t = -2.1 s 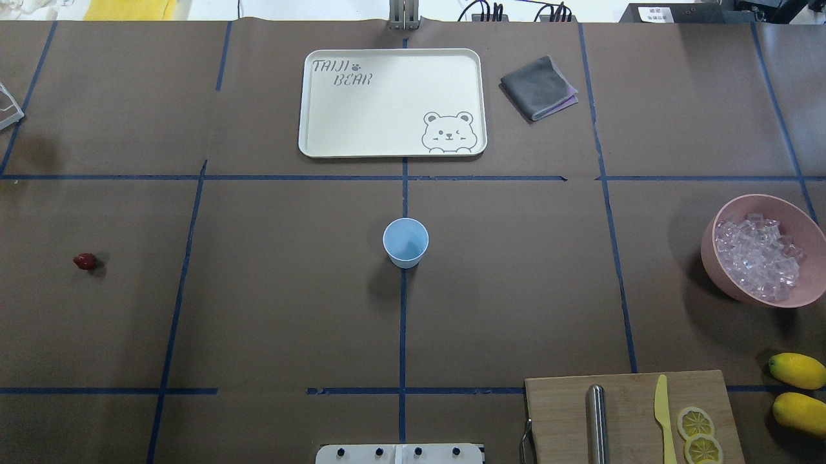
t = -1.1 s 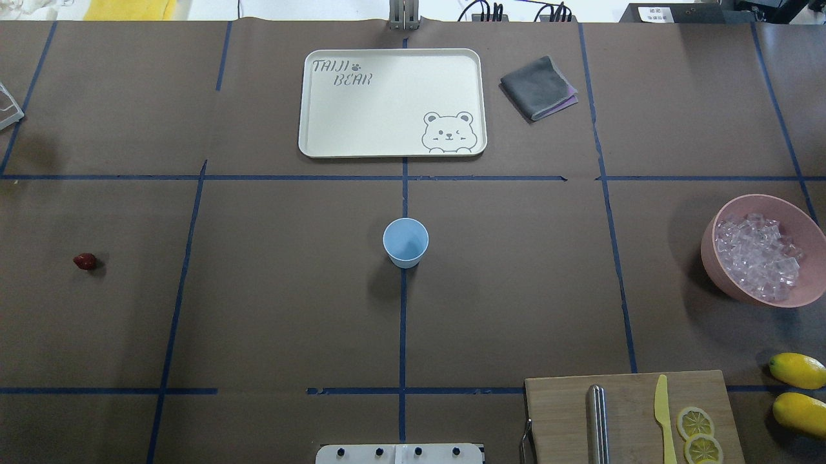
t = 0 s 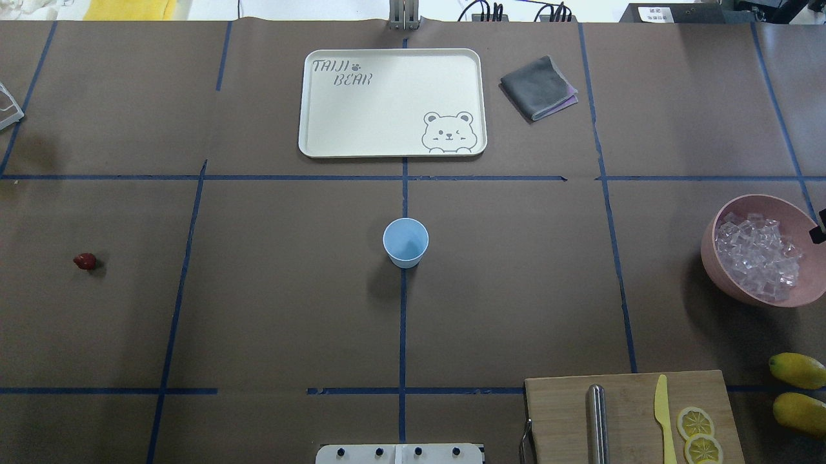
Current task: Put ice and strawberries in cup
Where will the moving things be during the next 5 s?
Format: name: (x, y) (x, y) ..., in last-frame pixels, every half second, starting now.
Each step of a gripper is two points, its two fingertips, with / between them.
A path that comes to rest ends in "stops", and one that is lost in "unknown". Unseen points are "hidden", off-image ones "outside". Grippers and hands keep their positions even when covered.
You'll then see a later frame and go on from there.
clear ice cube: (750, 263) (750, 263) (750, 263) (750, 263) (750, 263) (750, 263) (750, 263) (750, 263) (750, 262) (746, 257) (720, 231)
robot's right gripper: (813, 238)/outside (779, 236)/outside (751, 231)/(800, 260) (731, 236)/(774, 266) (729, 241)/(771, 270) (730, 246)/(768, 272) (732, 249)/(766, 272) (737, 254)/(758, 269) (740, 257)/(755, 267) (740, 251)/(755, 261) (709, 223)/(724, 233)

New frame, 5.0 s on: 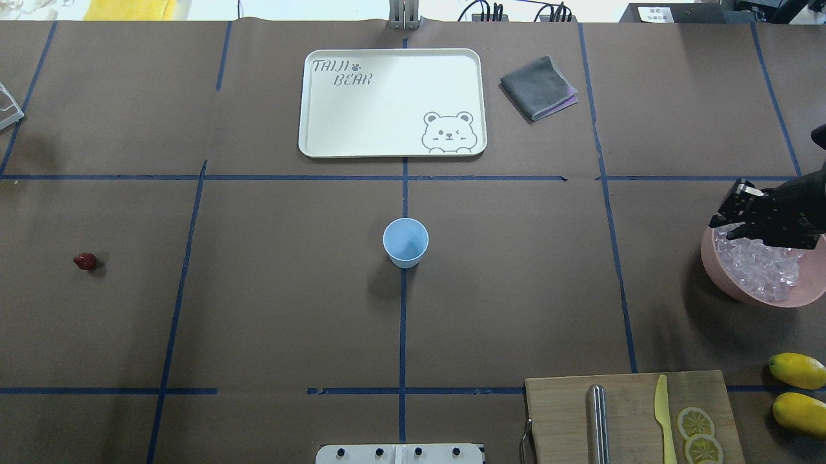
clear ice cube: (721, 231) (597, 230) (472, 230) (424, 232) (407, 246) stops
robot's right gripper: (710, 223)/(724, 233) (581, 213)/(596, 221) (449, 221)/(466, 229) (410, 228)/(425, 236) (387, 228)/(411, 242) (394, 211)/(435, 237) (526, 186)/(568, 212) (652, 214)/(700, 228) (741, 231)/(791, 226) (785, 238)/outside (777, 242)/(821, 227)

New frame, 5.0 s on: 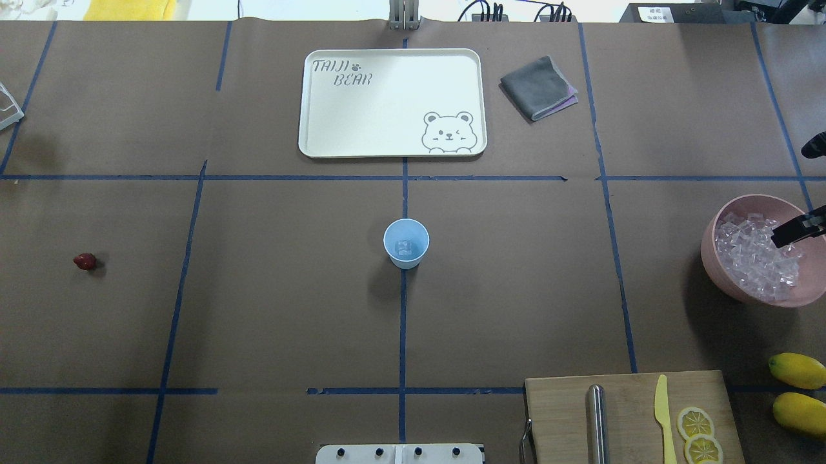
clear ice cube: (783, 273) (783, 273) (783, 273) (783, 273) (783, 273) (778, 270) (740, 256) (608, 230) (475, 204) (420, 212) (407, 231)
robot's right gripper: (777, 242)/(821, 227) (779, 252)/(820, 237) (772, 261)/(812, 246) (769, 269)/(804, 255) (772, 271)/(798, 261) (777, 269)/(789, 265) (746, 251)/(758, 248) (593, 205)/(606, 207) (442, 191)/(454, 196) (406, 211)/(418, 215) (401, 228)/(412, 232)

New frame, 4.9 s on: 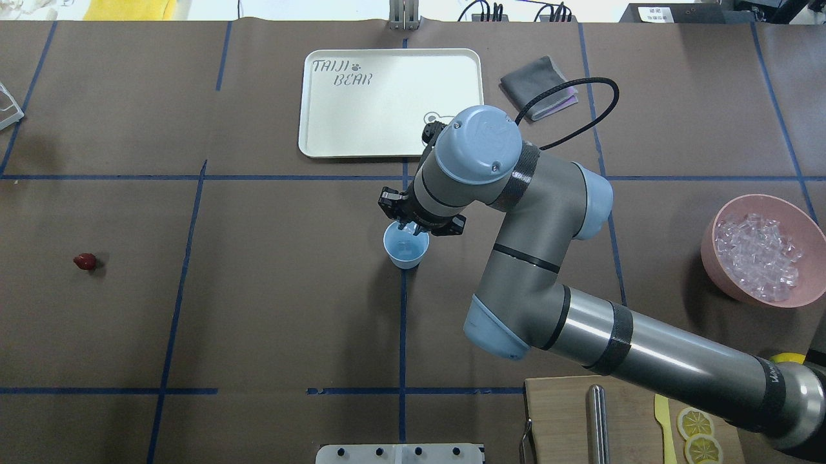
clear ice cube: (408, 228) (406, 237) (405, 245) stops
robot's right gripper: (402, 225)/(414, 229) (398, 231)/(412, 236) (386, 222)/(428, 238) (435, 199)/(476, 216) (579, 190)/(622, 200) (716, 221)/(759, 216) (766, 232)/(809, 221) (760, 228)/(803, 216) (755, 236)/(796, 224) (750, 241)/(787, 230) (751, 243)/(781, 234)

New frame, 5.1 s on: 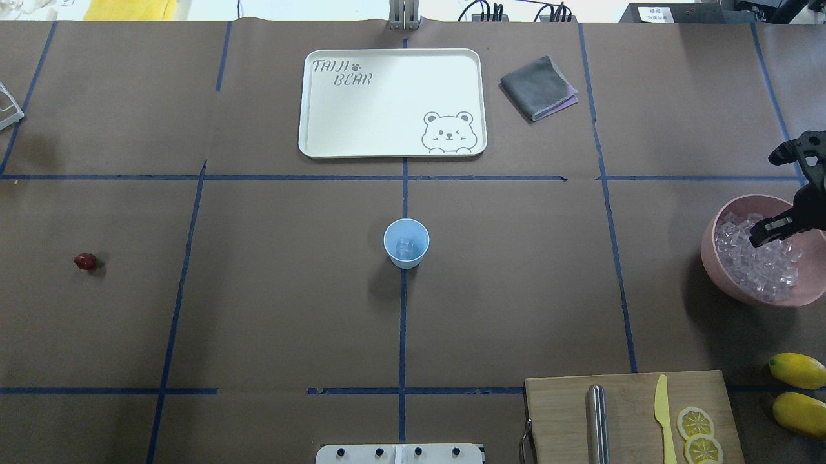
clear ice cube: (758, 244) (725, 230) (692, 217) (660, 203) (486, 214) (419, 233) (409, 240) stops
robot's left gripper: outside outside outside outside outside outside outside outside outside outside (3, 245)/(50, 251)
robot's right gripper: (752, 243)/(779, 234) (759, 241)/(770, 238) (751, 233)/(763, 230) (654, 199)/(666, 201) (465, 211)/(477, 216) (407, 228)/(419, 233) (404, 227)/(419, 234) (406, 208)/(445, 226) (554, 173)/(603, 195) (694, 189)/(744, 196) (727, 197)/(777, 201)

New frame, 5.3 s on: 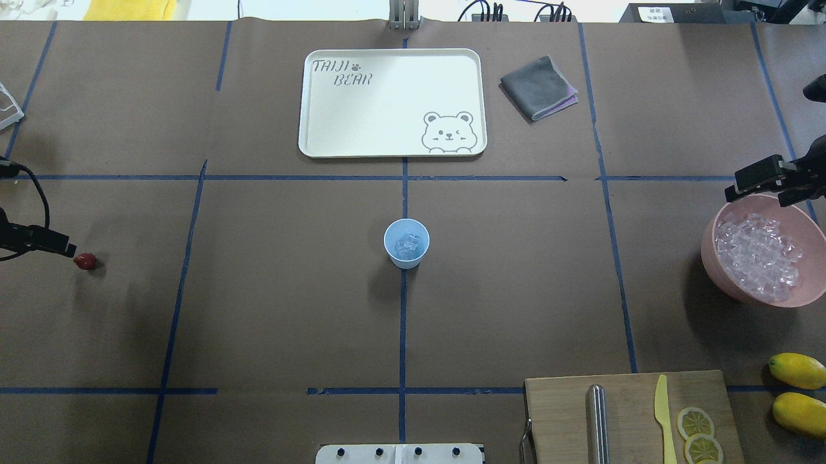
red strawberry: (85, 262) (85, 262) (85, 262) (85, 262) hidden hidden (293, 227) (391, 229) (397, 226) (400, 233) (399, 249)
robot's left gripper: (33, 250)/(78, 254) (53, 257)/(97, 261) (64, 259)/(106, 264) (72, 262)/(108, 267) (88, 264)/(102, 266) (127, 242)/(142, 242) (278, 228)/(294, 224) (387, 234)/(404, 230) (395, 229)/(412, 226) (394, 230)/(414, 225) (379, 228)/(421, 219)
robot's right gripper: (728, 196)/(778, 200) (728, 196)/(778, 200) (730, 198)/(781, 202) (730, 199)/(781, 203) (730, 198)/(781, 202) (733, 200)/(784, 204) (737, 199)/(787, 203) (740, 196)/(790, 201) (742, 198)/(793, 203) stops

